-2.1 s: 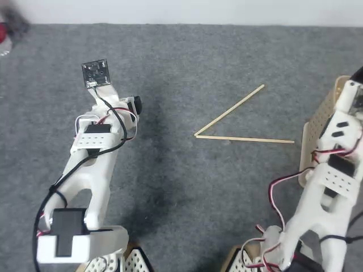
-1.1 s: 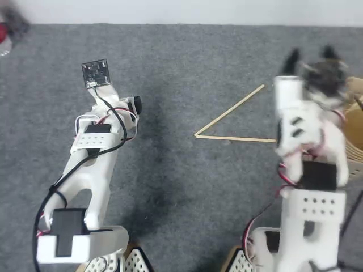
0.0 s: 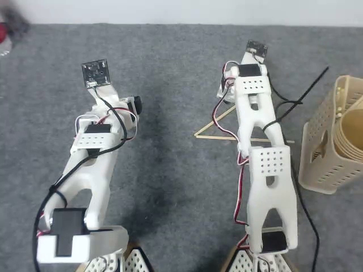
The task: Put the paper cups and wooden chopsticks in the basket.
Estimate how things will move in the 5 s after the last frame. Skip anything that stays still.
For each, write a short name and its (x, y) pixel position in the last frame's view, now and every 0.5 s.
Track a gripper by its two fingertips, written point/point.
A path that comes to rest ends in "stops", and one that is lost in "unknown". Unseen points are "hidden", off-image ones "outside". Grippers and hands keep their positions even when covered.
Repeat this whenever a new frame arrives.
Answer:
wooden chopstick: (229, 110) (246, 84) (262, 59) (311, 62) hidden hidden hidden hidden (336, 122) stops
wooden chopstick: (245, 139) (251, 144) (257, 149) stops
right gripper: (236, 97)/(247, 103) (249, 76)/(257, 80) (261, 55)/(266, 56) (314, 33)/(320, 33) outside outside (362, 61)/(362, 63) (362, 63)/(362, 75) (262, 115)/(281, 102) (256, 137)/(265, 123) (250, 159)/(250, 144)

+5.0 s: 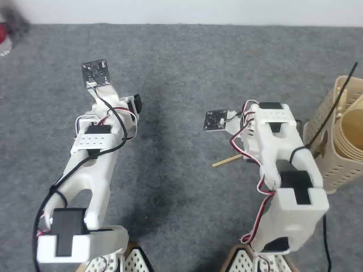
wooden chopstick: (336, 122) (336, 122) (336, 122) hidden hidden hidden (336, 122) (336, 122) hidden (230, 71) (212, 77)
wooden chopstick: (257, 149) (254, 154) (273, 76) hidden hidden (338, 109) (335, 122) (335, 122) hidden (230, 88) (211, 94)
beige plastic basket: (339, 135) (339, 135) (339, 135) (339, 135) (339, 135) (339, 135) (339, 135) (339, 135) (339, 134) (276, 108) (233, 99)
stack of brown paper cups: (356, 136) (356, 136) (356, 136) hidden hidden hidden hidden hidden hidden (272, 89) (253, 91)
right gripper: (250, 159)/(250, 144) (250, 157)/(250, 151) (271, 79)/(275, 74) (362, 49)/(362, 52) (362, 57)/(362, 60) (362, 69)/(362, 79) (345, 109)/(362, 115) (336, 133)/(360, 135) (329, 134)/(343, 135) (277, 120)/(285, 114) (242, 118)/(246, 108)

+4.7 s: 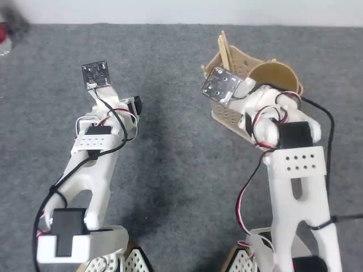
wooden chopstick: (230, 71) (200, 81) (192, 86) (201, 80) (197, 81) (189, 93) (181, 111) (193, 92) (198, 85) stops
wooden chopstick: (230, 88) (199, 99) (196, 103) (210, 99) (203, 99) (196, 109) (192, 127) (201, 111) (204, 105) stops
beige plastic basket: (251, 97) (221, 100) (215, 99) (226, 96) (218, 96) (211, 107) (207, 127) (218, 114) (222, 109) stops
stack of brown paper cups: (272, 89) (240, 93) (232, 90) (246, 92) (237, 96) (231, 104) (232, 111) (242, 99) (245, 95) stops
right gripper: (256, 114)/(261, 105) (232, 120)/(236, 110) (232, 121)/(233, 110) (238, 117)/(241, 107) (228, 119)/(231, 109) (224, 128)/(227, 117) (229, 140)/(231, 125) (232, 126)/(237, 95) (238, 126)/(252, 90) (247, 135)/(272, 103) (228, 174)/(237, 162)

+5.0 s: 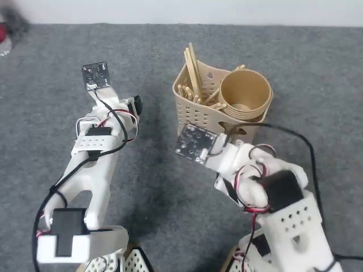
beige plastic basket: (221, 109) (221, 109) (223, 107) (224, 105) (226, 103) (228, 101) stops
stack of brown paper cups: (245, 96) (245, 96) (247, 92) (249, 88) (250, 84) (252, 81) (252, 77) (252, 79) (252, 82) stops
left gripper: (115, 118)/(137, 110) (115, 118)/(137, 110) (115, 118)/(137, 110) (115, 118)/(137, 110) (115, 118)/(137, 110) (115, 118)/(137, 110) (115, 118)/(137, 110) (116, 116)/(139, 109) (109, 102)/(134, 100) (101, 119)/(127, 120) (102, 154)/(126, 151)
right gripper: (228, 174)/(237, 162) (251, 162)/(257, 156) (252, 152)/(260, 145) (254, 142)/(262, 134) (256, 133)/(266, 124) (261, 128)/(273, 117) (263, 124)/(274, 112) (260, 131)/(273, 123) (256, 146)/(273, 142) (259, 152)/(273, 151) (251, 173)/(261, 172)

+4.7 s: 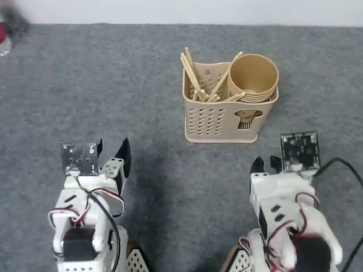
left gripper: (102, 138)/(126, 137) (103, 165)/(125, 161) (107, 174)/(124, 173) (111, 184)/(123, 185) (114, 181)/(123, 182) (116, 176)/(123, 176) (118, 171)/(124, 171) stops
right gripper: (259, 156)/(272, 156) (246, 184)/(254, 184) (252, 188)/(258, 188) (258, 193)/(263, 192) (260, 193)/(265, 193) (261, 192)/(266, 193) (263, 192)/(268, 193) (259, 189)/(265, 190) (256, 188)/(263, 188) stops

